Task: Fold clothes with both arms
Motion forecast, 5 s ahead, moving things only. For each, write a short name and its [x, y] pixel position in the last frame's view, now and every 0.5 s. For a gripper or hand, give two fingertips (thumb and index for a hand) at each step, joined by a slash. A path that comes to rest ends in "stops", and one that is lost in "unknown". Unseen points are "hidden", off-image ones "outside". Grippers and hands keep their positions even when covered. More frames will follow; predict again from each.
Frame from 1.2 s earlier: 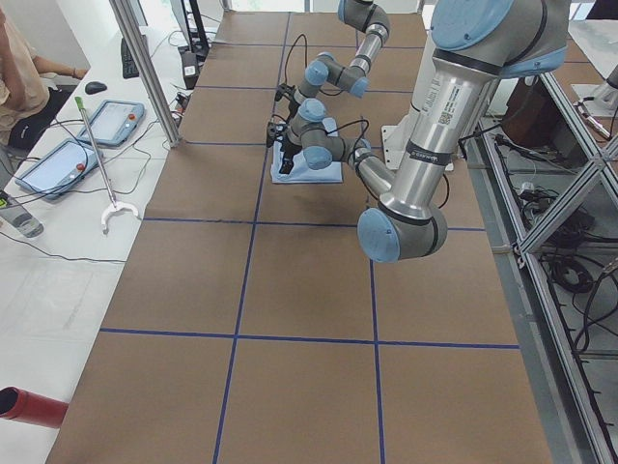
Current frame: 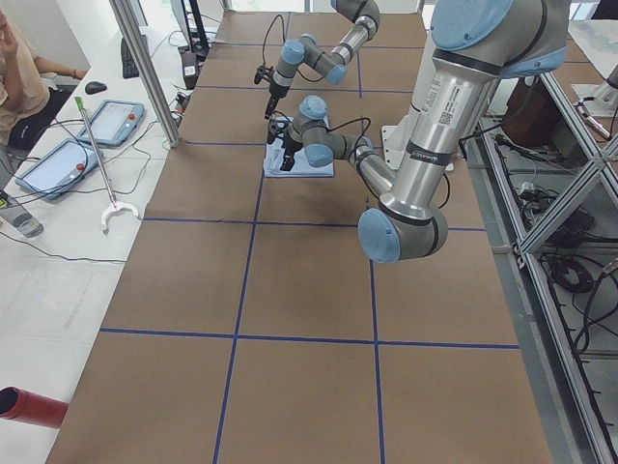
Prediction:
human hand on the left: [7, 29]/[2, 21] [8, 33]/[4, 24] [15, 47]/[13, 39] [34, 81]/[35, 79] [53, 116]/[57, 119] [55, 120]/[60, 124] [55, 120]/[60, 124] [46, 99]/[51, 100] [23, 48]/[29, 44] [27, 49]/[33, 48] [39, 65]/[45, 68]
robot's left gripper: [282, 170]/[284, 150] [285, 167]/[290, 148] [260, 197]/[275, 179] [242, 265]/[263, 242] [258, 337]/[273, 304] [285, 369]/[296, 333] [291, 371]/[299, 334] [284, 360]/[294, 324] stops
robot's right gripper: [267, 119]/[270, 112] [266, 86]/[268, 74] [276, 29]/[275, 18] [299, 11]/[297, 1] [313, 6]/outside [321, 8]/outside stops

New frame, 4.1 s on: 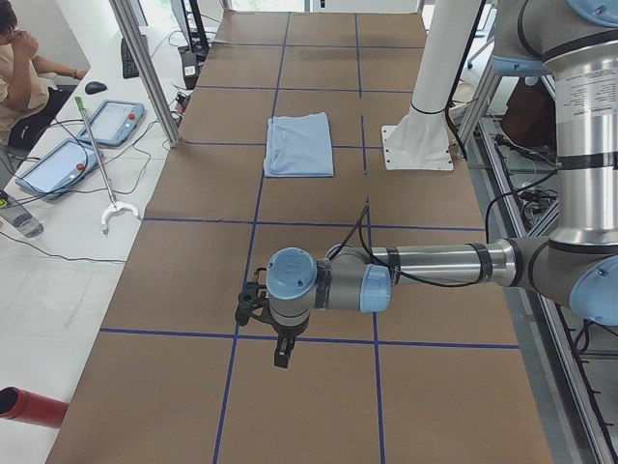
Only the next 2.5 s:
human hand on the left: [18, 37]/[24, 32] [30, 53]/[36, 52] [42, 68]/[48, 72] [53, 82]/[59, 88] [63, 86]/[68, 93] [72, 91]/[78, 98]

